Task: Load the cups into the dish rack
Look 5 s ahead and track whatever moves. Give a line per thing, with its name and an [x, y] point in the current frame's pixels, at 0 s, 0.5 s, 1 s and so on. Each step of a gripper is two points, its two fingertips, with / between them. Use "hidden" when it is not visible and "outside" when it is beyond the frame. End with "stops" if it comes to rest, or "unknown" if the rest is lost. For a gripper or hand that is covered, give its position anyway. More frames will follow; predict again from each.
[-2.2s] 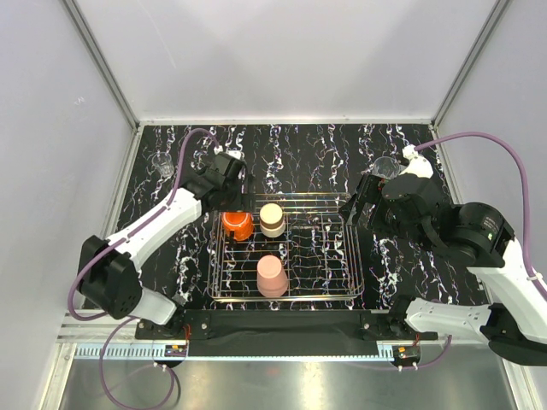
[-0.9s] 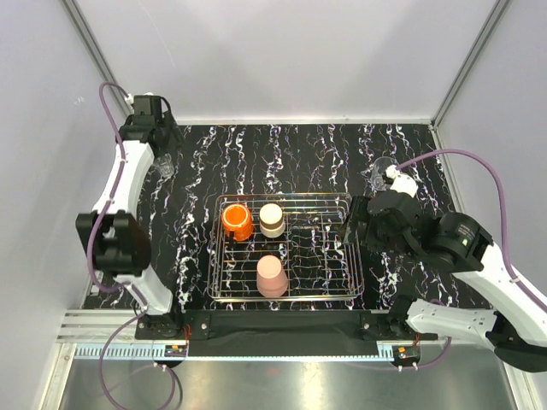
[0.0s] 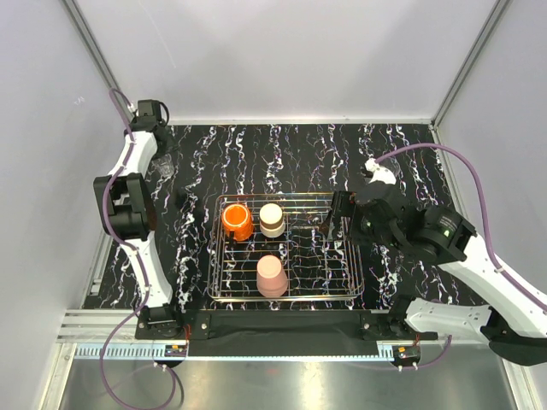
small clear glass: [163, 165] [163, 165] [165, 166] [173, 158] [214, 114] [258, 118] [279, 164] [280, 173] [283, 180] [284, 188] [287, 190]
robot's left gripper: [160, 156]/[171, 151] [161, 161]/[171, 156] [167, 169]/[173, 166] [173, 164]/[174, 164] [216, 108]/[217, 108] [254, 112]/[253, 111] [274, 170]/[273, 171] [280, 184]/[279, 186] [281, 191]/[281, 193] [281, 200]/[280, 202] [282, 203]/[281, 206]
robot's right gripper: [322, 228]/[354, 231] [320, 226]/[352, 230] [321, 229]/[354, 232] [332, 226]/[366, 231] [337, 228]/[370, 231] [287, 209]/[315, 210] [300, 185]/[309, 199] [279, 174]/[279, 195] [292, 178]/[288, 199] [290, 180]/[288, 201] [287, 185]/[285, 198]

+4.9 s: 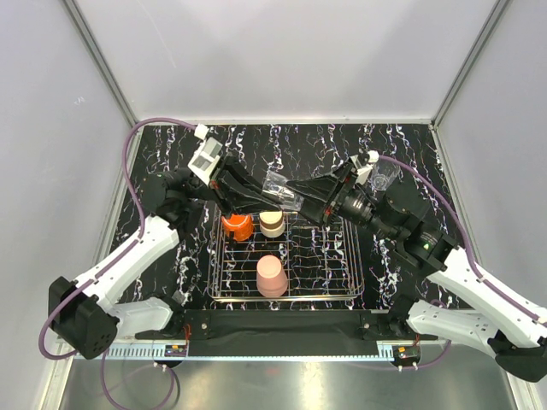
small clear glass: [283, 190] [303, 190] [311, 211] [336, 249] [348, 273] [342, 272] [338, 274] [337, 278] [341, 277] stops
robot's left gripper: [282, 204]/[281, 206] [286, 176]/[284, 210] [242, 150]/[267, 168] [236, 152]/[264, 168] [236, 153]/[263, 169] [235, 153]/[262, 167] [233, 152]/[260, 166] [233, 152]/[260, 166] [234, 152]/[261, 166] [235, 151]/[262, 164] [244, 158]/[271, 172]
robot's right gripper: [287, 185]/[285, 198] [306, 184]/[310, 197] [314, 202]/[331, 211] [331, 245]/[349, 250] [342, 273]/[360, 276] [338, 271]/[355, 274] [330, 272]/[347, 275] [328, 275]/[348, 279] [322, 257]/[354, 261] [309, 169]/[342, 175] [376, 158]/[405, 168]

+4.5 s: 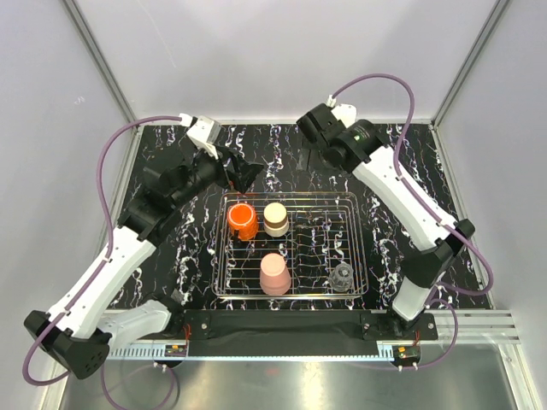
large clear glass: hidden hidden [385, 173] [385, 173] [380, 175] [378, 143] [357, 156] [359, 193] [347, 195] [335, 196] [331, 197]
robot's left gripper: [235, 151]/[262, 164] [244, 159]/[271, 172] [246, 159]/[273, 173] [246, 160]/[273, 174] [246, 160]/[273, 174] [251, 162]/[276, 177] [265, 169]/[284, 190] [264, 179]/[264, 214] [281, 187]/[275, 227] [316, 185]/[318, 224] [325, 187]/[330, 220]
robot's right gripper: [311, 167]/[344, 172] [377, 158]/[405, 168] [389, 167]/[406, 177] [393, 174]/[403, 181] [393, 181]/[393, 181] [392, 153]/[392, 153] [368, 162]/[368, 162] [366, 187]/[366, 187] [358, 189]/[358, 189] [338, 195]/[338, 195] [338, 196]/[338, 196]

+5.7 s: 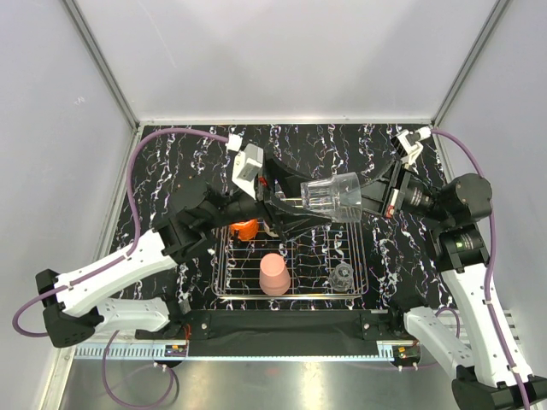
large clear glass: [331, 198] [298, 204] [260, 209] [246, 226] [239, 244] [237, 257] [241, 264] [242, 269] stops
robot's left gripper: [327, 188]/[332, 215] [291, 183]/[304, 205] [236, 200]/[258, 210] [229, 226]/[253, 233] [222, 239]/[247, 247] [223, 251]/[246, 260] [228, 260]/[250, 268] [229, 266]/[251, 275] [232, 266]/[254, 274] [225, 264]/[254, 274] [200, 220]/[227, 226]
robot's right gripper: [337, 198]/[337, 198] [332, 192]/[337, 200] [338, 200]/[356, 212] [342, 206]/[363, 218] [343, 210]/[365, 221] [344, 212]/[365, 223] [343, 213]/[365, 224] [343, 215]/[365, 226] [343, 215]/[365, 226] [343, 215]/[365, 226] [347, 222]/[371, 232]

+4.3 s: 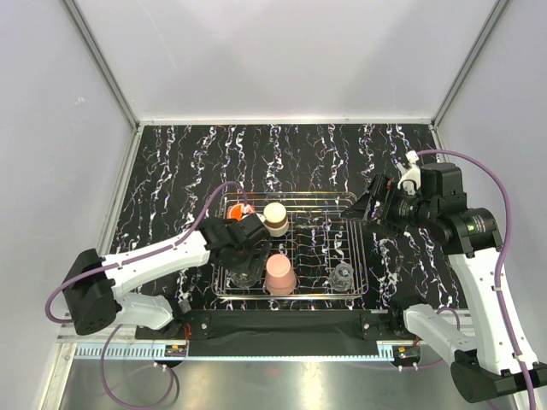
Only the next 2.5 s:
robot's left gripper: [227, 265]/[256, 275] [219, 233]/[251, 240] [200, 217]/[228, 220] [193, 204]/[207, 190] [208, 216]/[210, 220] unknown
robot's right gripper: [343, 215]/[365, 226] [344, 216]/[367, 226] [356, 231]/[380, 241] [357, 230]/[376, 240] [360, 229]/[375, 242] unknown

